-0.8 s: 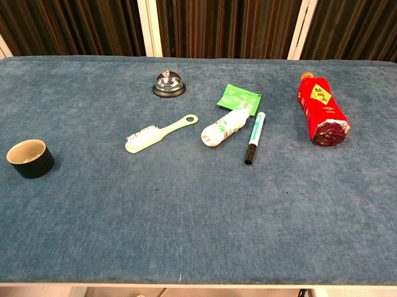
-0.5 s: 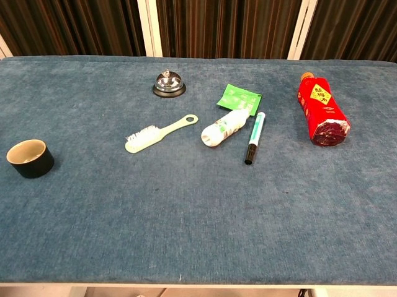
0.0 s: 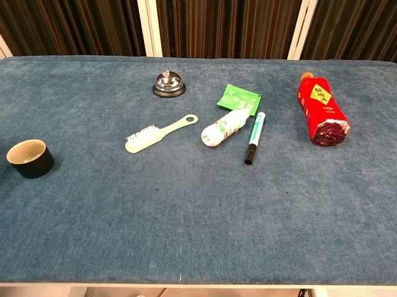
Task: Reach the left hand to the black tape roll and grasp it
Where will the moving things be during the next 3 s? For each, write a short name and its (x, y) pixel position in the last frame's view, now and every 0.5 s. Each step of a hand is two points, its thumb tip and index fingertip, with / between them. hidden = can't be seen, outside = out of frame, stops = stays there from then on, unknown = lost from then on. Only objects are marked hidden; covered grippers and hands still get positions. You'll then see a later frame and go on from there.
black cup-like tape roll with tan interior: (30, 159) (30, 159) (30, 159) (30, 159) (29, 157) (32, 151) (37, 145)
left black robot hand: outside (18, 156)/(34, 98) (19, 155)/(27, 101) (27, 163)/(34, 113) (27, 163)/(34, 119) (29, 156)/(40, 119) (33, 148)/(50, 118)

